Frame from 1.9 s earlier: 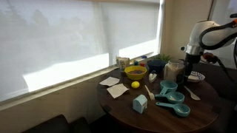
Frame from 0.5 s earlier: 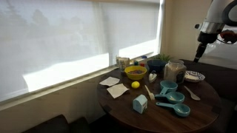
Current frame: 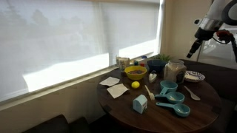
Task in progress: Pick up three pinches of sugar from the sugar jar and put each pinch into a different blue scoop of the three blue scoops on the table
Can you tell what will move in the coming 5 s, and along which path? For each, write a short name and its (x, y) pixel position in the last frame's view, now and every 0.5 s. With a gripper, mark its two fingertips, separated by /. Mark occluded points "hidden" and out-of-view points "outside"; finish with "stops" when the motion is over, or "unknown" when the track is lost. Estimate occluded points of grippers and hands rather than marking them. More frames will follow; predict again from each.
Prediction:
gripper: (191, 53)/(188, 57) (186, 55)/(184, 58) (179, 59)/(178, 60) (175, 62)/(174, 64) (174, 65)/(173, 67) (173, 65)/(172, 67) (172, 67)/(171, 67) (172, 66)/(172, 66) (176, 58)/(176, 58) (182, 56)/(182, 56) (177, 64)/(177, 65)

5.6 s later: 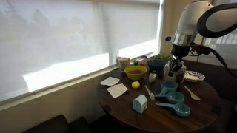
gripper: (170, 75)/(170, 76) (168, 74)/(171, 78) (172, 58)/(175, 62) (179, 52)/(179, 54) (179, 58)/(178, 60) (175, 63)/(175, 64) (174, 66)/(174, 67) (174, 66)/(174, 67) (174, 66)/(174, 67) (174, 64)/(174, 64) (177, 55)/(177, 55)

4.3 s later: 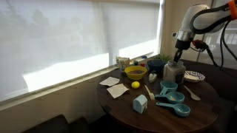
gripper: (174, 66)/(174, 66) (176, 57)/(176, 57) (179, 56)/(180, 56) (179, 66)/(179, 66) (179, 70)/(180, 70) (181, 80)/(181, 81) (182, 91)/(182, 92) (176, 93)/(176, 93) (172, 90)/(177, 95) (172, 69)/(180, 77) (175, 61)/(181, 68)

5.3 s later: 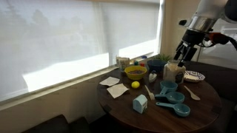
gripper: (175, 60)/(179, 66) (175, 58)/(173, 61) (175, 62)/(174, 63) (176, 62)/(176, 63) (177, 66)/(175, 67) (175, 67)/(173, 68) (174, 67)/(174, 67) (174, 65)/(174, 65) (172, 55)/(172, 55) (174, 64)/(174, 64) (179, 80)/(180, 80)

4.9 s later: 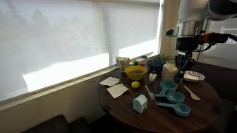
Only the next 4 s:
gripper: (180, 77)/(180, 77) (179, 81)/(180, 81) (184, 92)/(185, 93) (189, 104)/(189, 104) (184, 105)/(185, 105) (180, 104)/(183, 106) (175, 97)/(185, 104) (181, 68)/(195, 75) (194, 50)/(200, 54)

